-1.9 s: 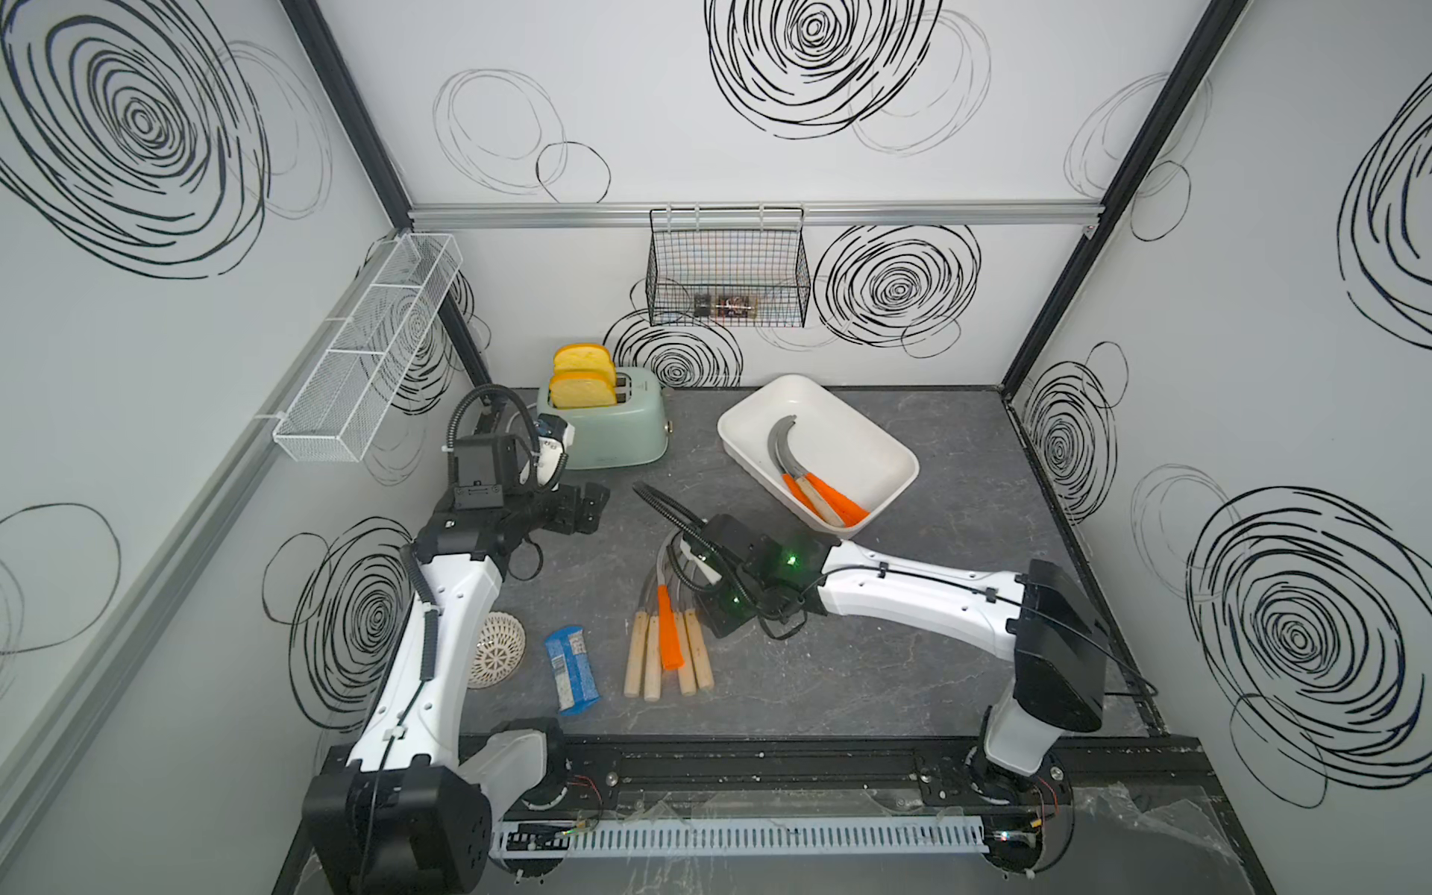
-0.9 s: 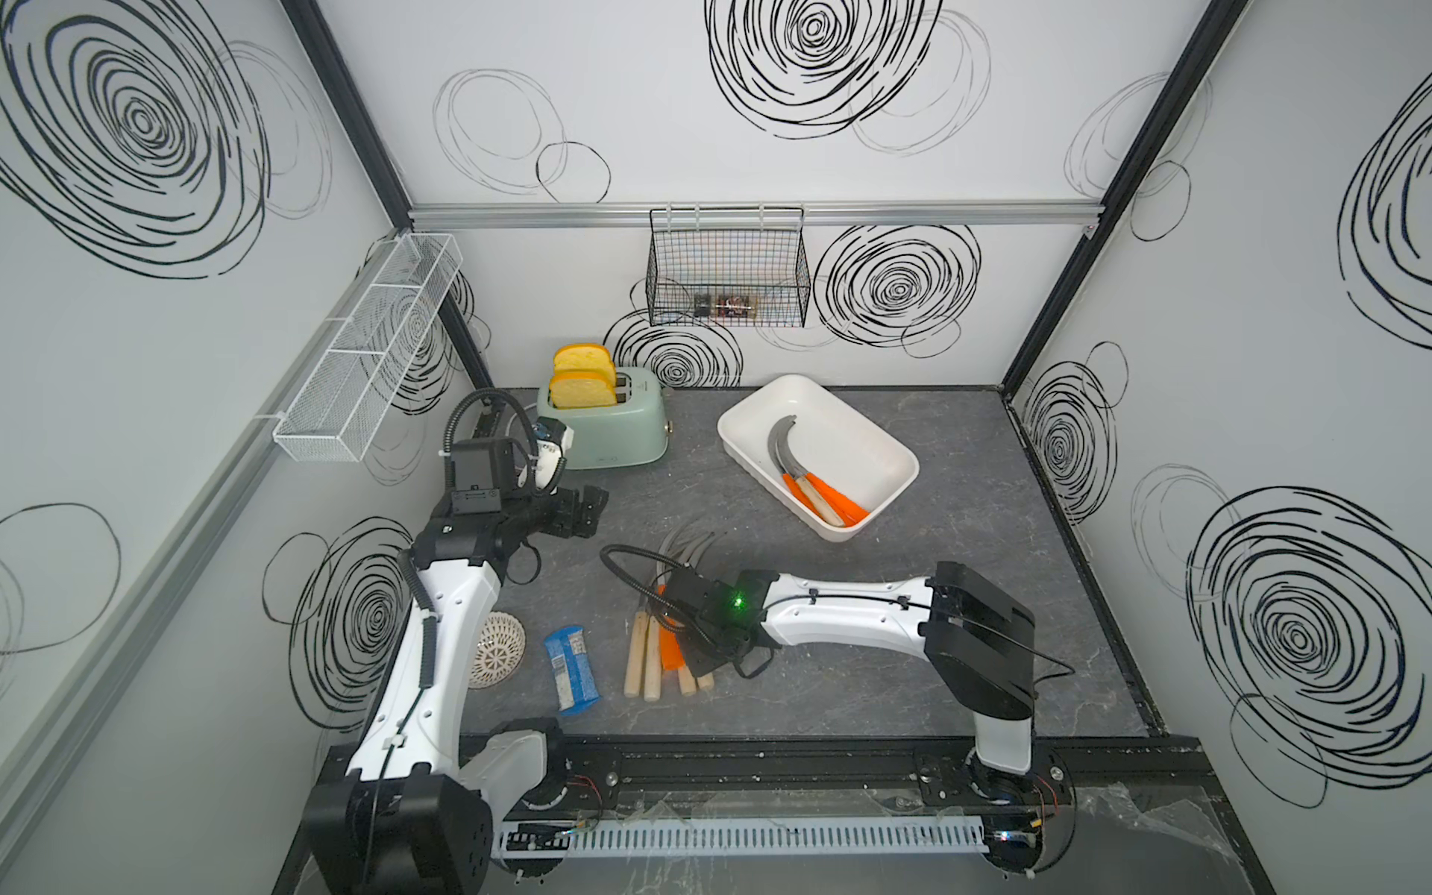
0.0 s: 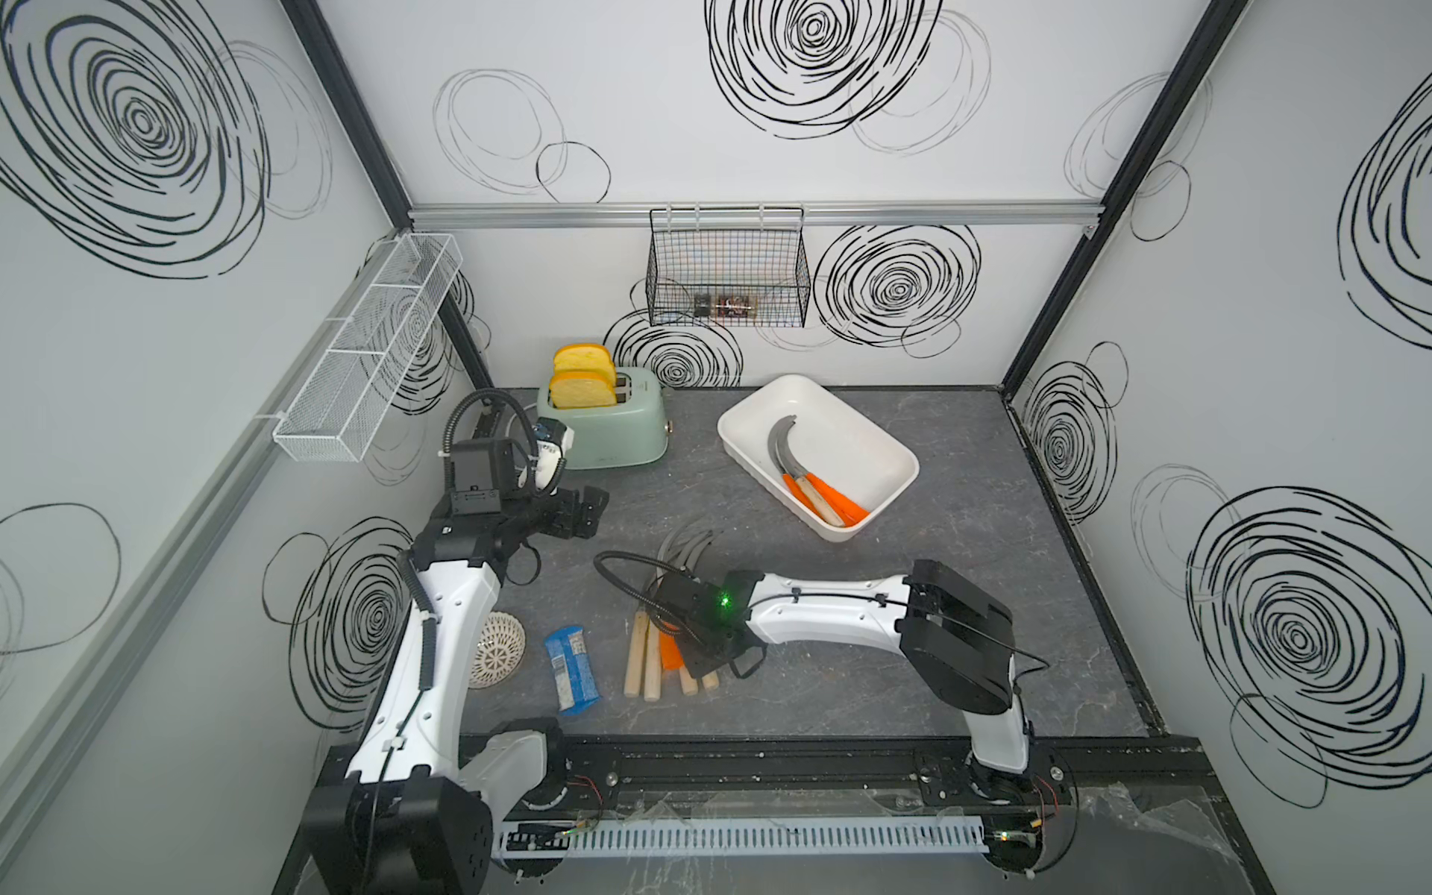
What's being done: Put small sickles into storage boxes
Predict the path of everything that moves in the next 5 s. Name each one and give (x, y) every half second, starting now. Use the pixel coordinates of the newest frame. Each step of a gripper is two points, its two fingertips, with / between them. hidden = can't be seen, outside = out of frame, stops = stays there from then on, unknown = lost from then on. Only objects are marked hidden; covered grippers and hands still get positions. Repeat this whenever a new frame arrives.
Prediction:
wooden-handled sickle: (696, 613) (698, 611) (698, 611) (700, 609) (700, 609) (705, 600) (707, 588) (718, 584) (727, 567) (751, 534) (787, 483)
right gripper: (689, 649)/(712, 640) (691, 649)/(714, 640) (694, 649)/(714, 640) (700, 647)/(716, 640) (700, 647)/(716, 640) (709, 635)/(725, 629) (712, 622)/(727, 615) (722, 620)/(738, 613) (730, 601)/(745, 594) (753, 566)/(769, 559) (786, 516)/(802, 509)

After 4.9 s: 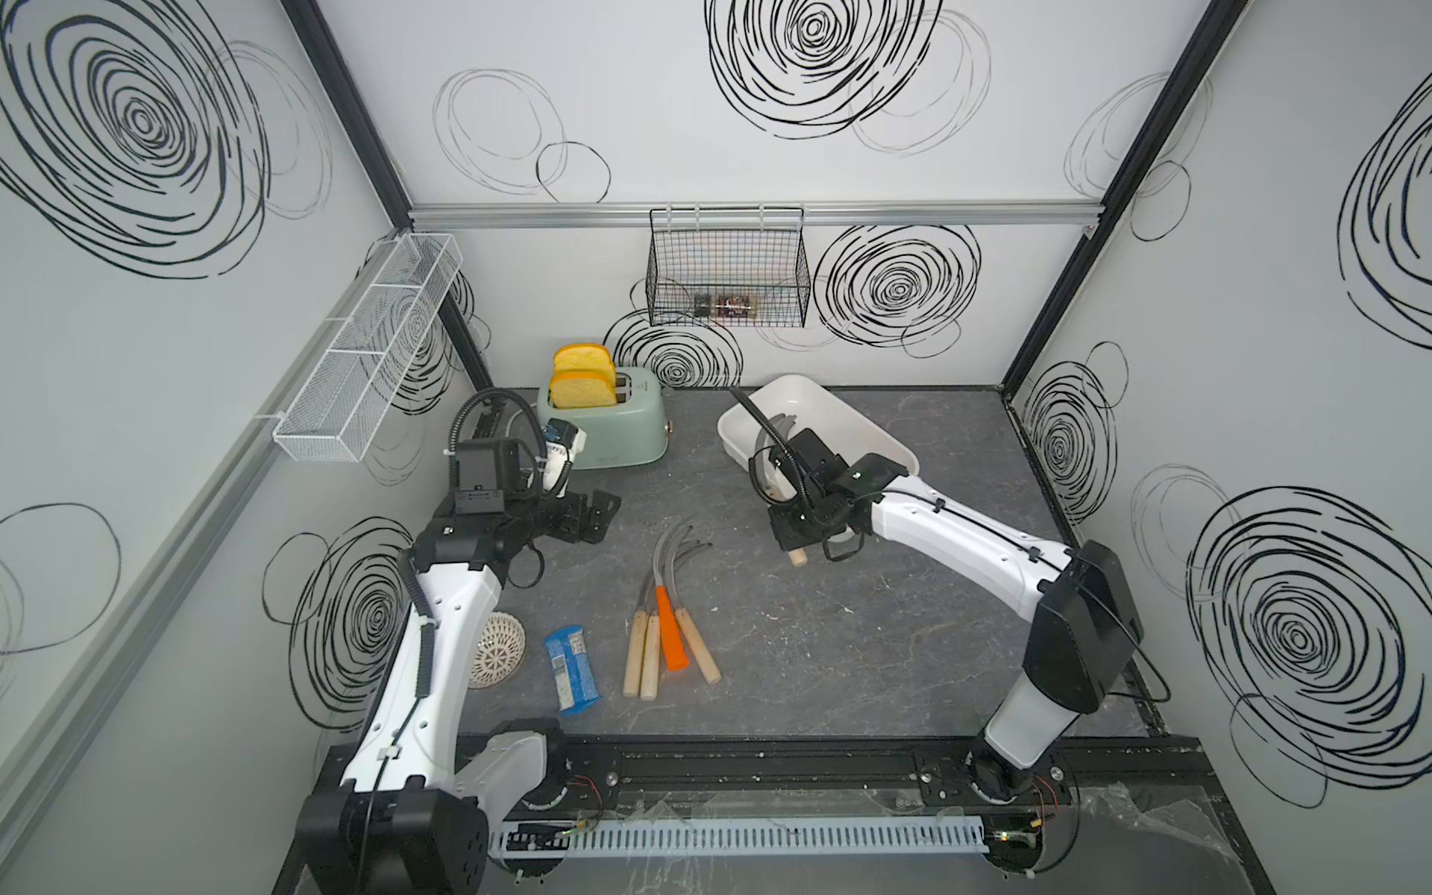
wooden-handled sickle: (779, 490) (819, 454) (830, 443) (823, 450) (821, 452) (818, 463) stops
right gripper: (779, 524)/(794, 517) (817, 483)/(832, 477) (828, 472)/(844, 465) (821, 479)/(837, 472) (819, 481)/(835, 474) (815, 490)/(831, 483) (814, 496)/(830, 489) (816, 503)/(833, 494) (813, 503)/(836, 493) (812, 500)/(837, 489) (819, 463)/(844, 454)

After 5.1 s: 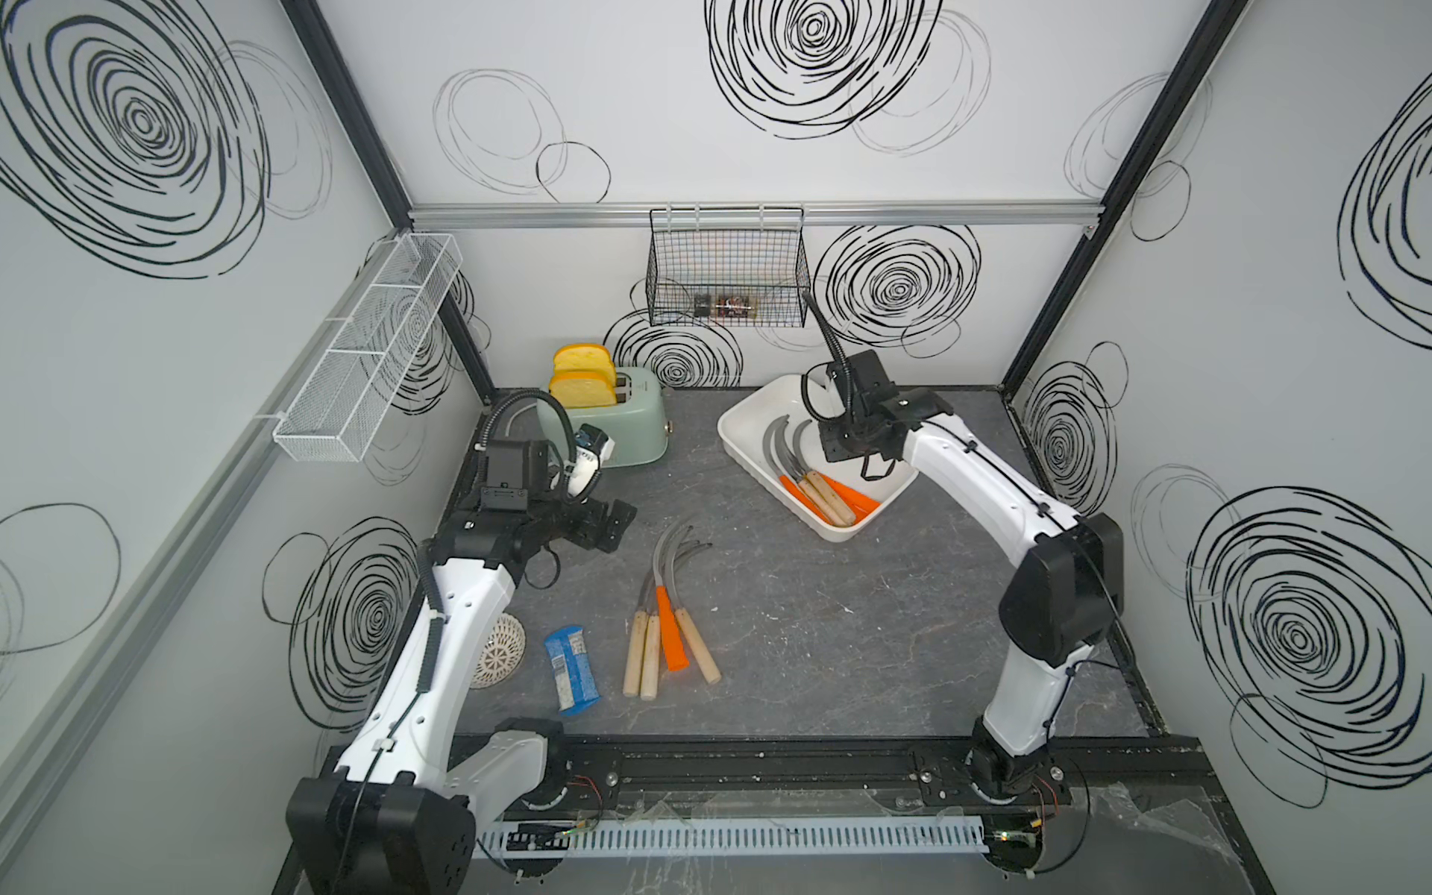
right gripper: (821, 454)/(846, 445) (773, 555)/(795, 544) (729, 627)/(751, 616) (708, 649)/(730, 638) (708, 649)/(731, 638) (706, 651)/(728, 639) (697, 654)/(719, 643) (689, 661)/(711, 650) (685, 665)/(708, 653) (685, 657)/(707, 646) (685, 650)/(707, 639)

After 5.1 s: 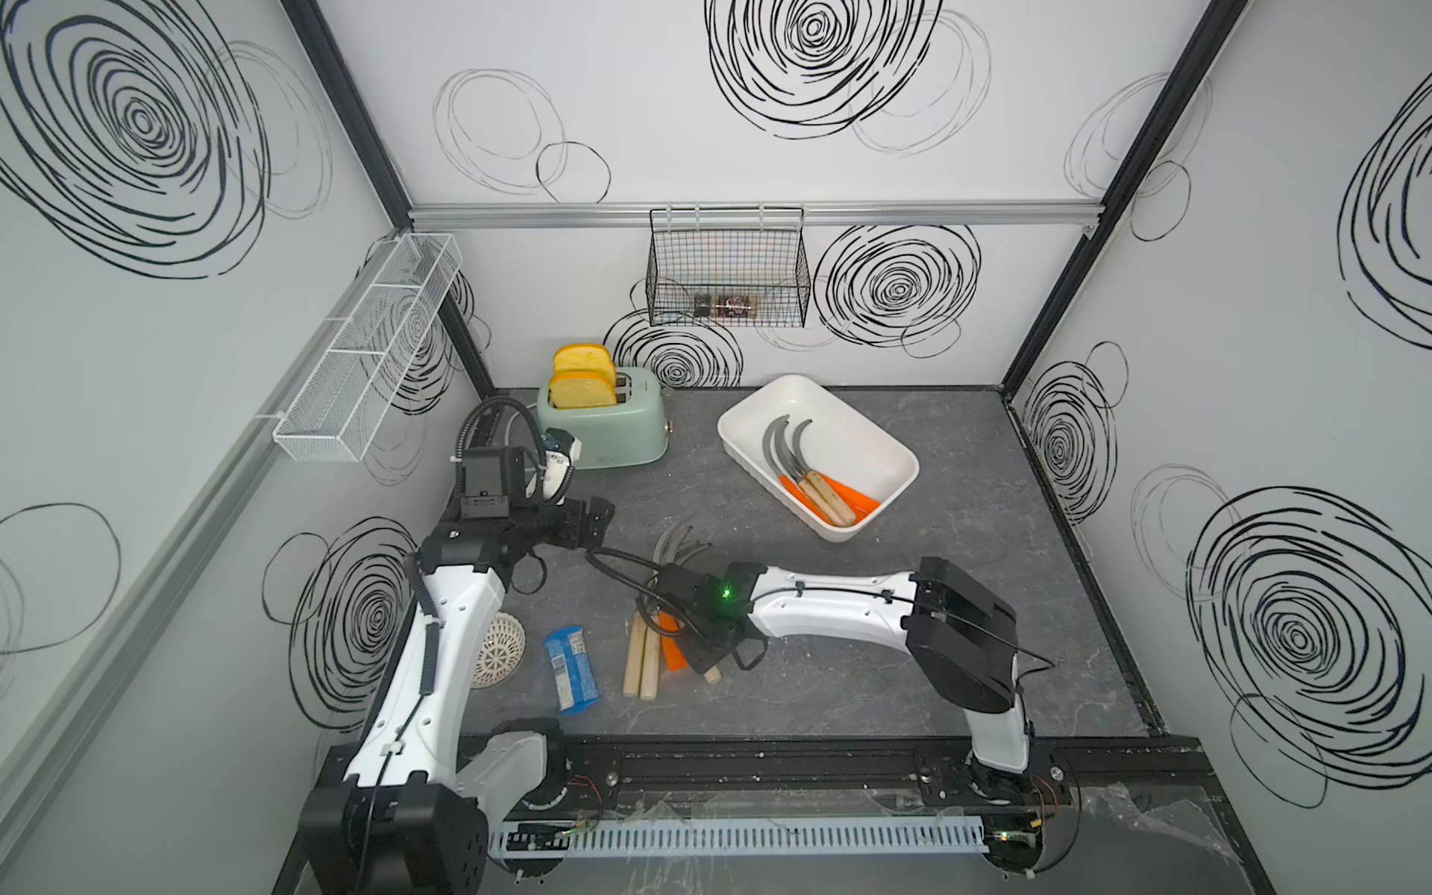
wooden-handled sickle: (687, 604) (687, 604) (687, 604) (689, 604) (691, 599) (699, 587) (709, 571) (742, 524) (790, 472) (822, 453) (822, 456)
right gripper: (685, 649)/(707, 638) (687, 651)/(709, 640) (688, 651)/(709, 640) (694, 648)/(710, 639) (697, 642)/(713, 633) (704, 630)/(720, 621) (714, 613)/(729, 604) (744, 563)/(760, 555) (790, 507)/(806, 500) (822, 486)/(838, 479) (822, 487)/(838, 480)

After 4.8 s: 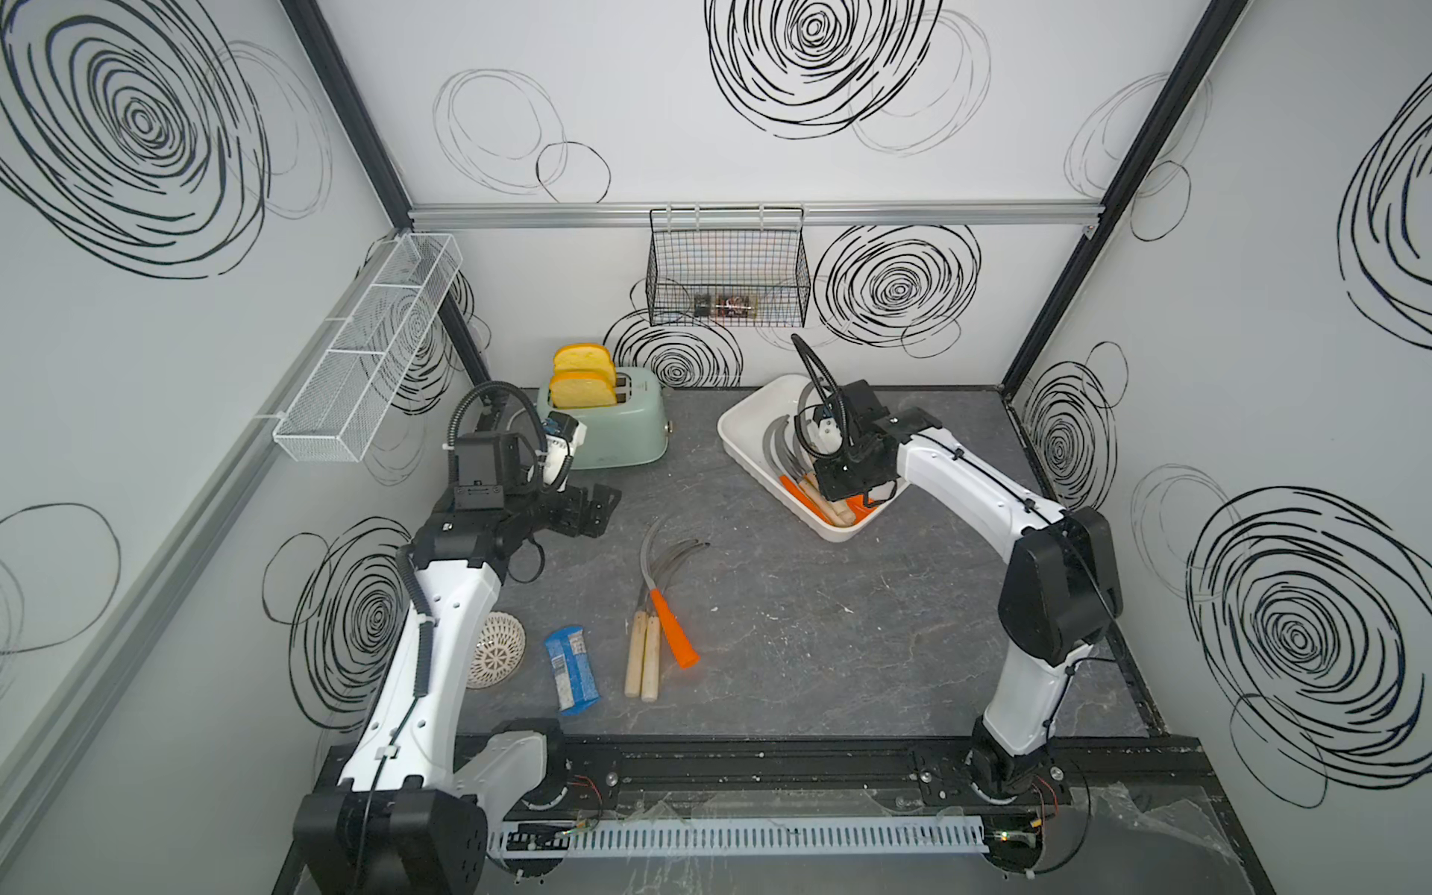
left gripper: (622, 492)/(604, 528) (624, 494)/(606, 530) (624, 494)/(606, 530) (625, 494)/(606, 530) (626, 494)/(606, 530) (626, 494)/(606, 530) (625, 494)/(606, 530) (622, 494)/(605, 530) (611, 493)/(596, 530) (595, 492)/(582, 528) (584, 490)/(573, 528)
right gripper: (823, 486)/(839, 479) (820, 489)/(836, 482) (819, 491)/(835, 484) (817, 497)/(832, 490) (813, 502)/(831, 494) (810, 505)/(832, 494) (806, 502)/(831, 491) (795, 480)/(819, 468) (743, 546)/(767, 535) (688, 616)/(710, 605) (660, 633)/(682, 622)

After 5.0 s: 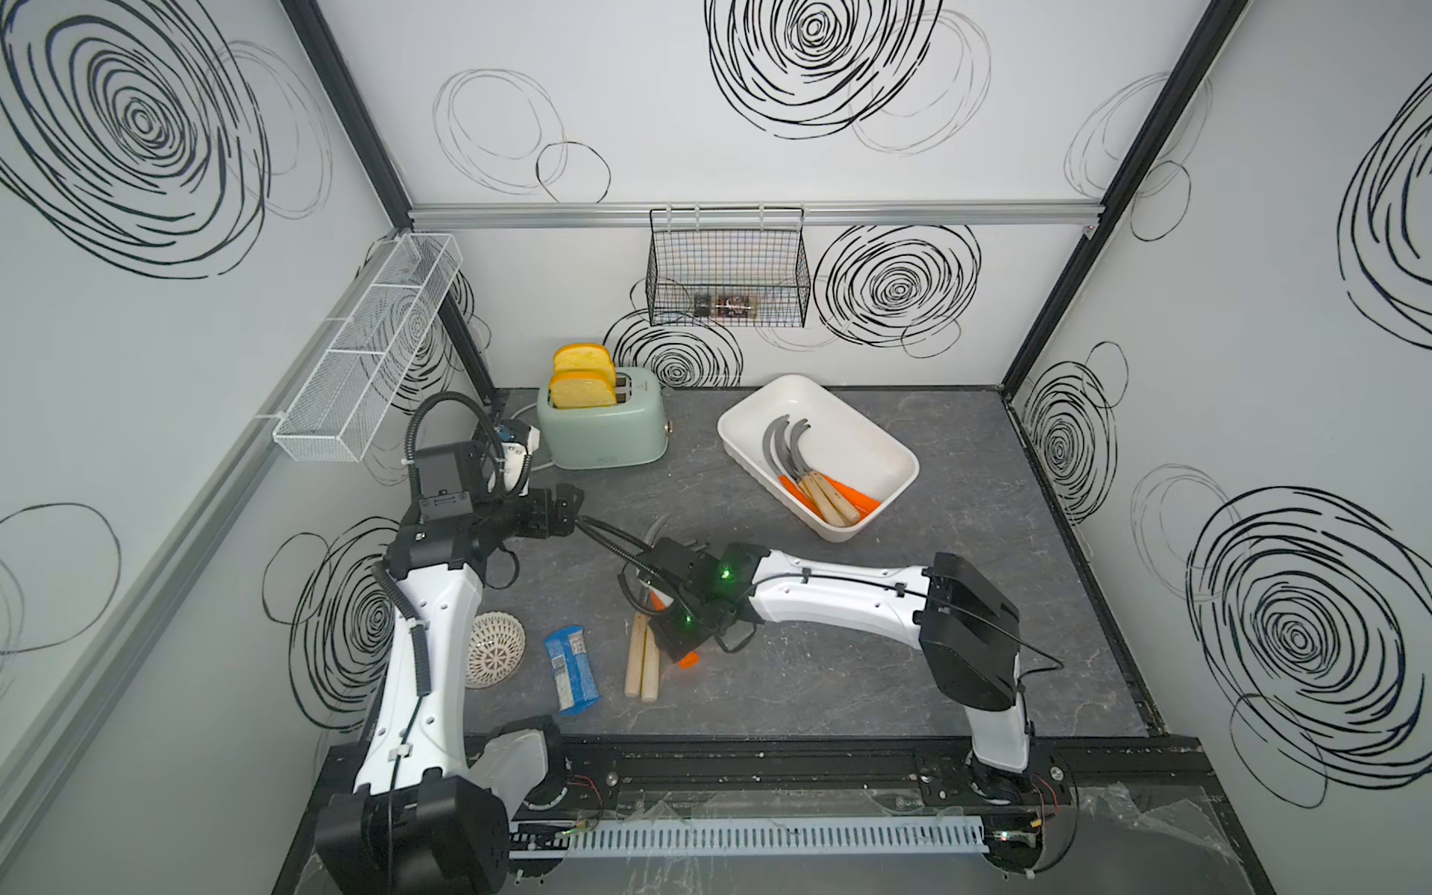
orange-handled sickle: (665, 595) (665, 595) (665, 595) (665, 595) (665, 595) (662, 593) (662, 591) (663, 590) (671, 582) (688, 567) (747, 498)
right gripper: (660, 633)/(682, 622) (660, 635)/(685, 624) (660, 638)/(685, 626) (660, 635)/(685, 624) (662, 635)/(685, 624) (667, 635)/(685, 624) (668, 634)/(685, 623) (670, 632)/(686, 621) (679, 625)/(694, 613) (699, 609)/(714, 598) (751, 537)/(767, 527)

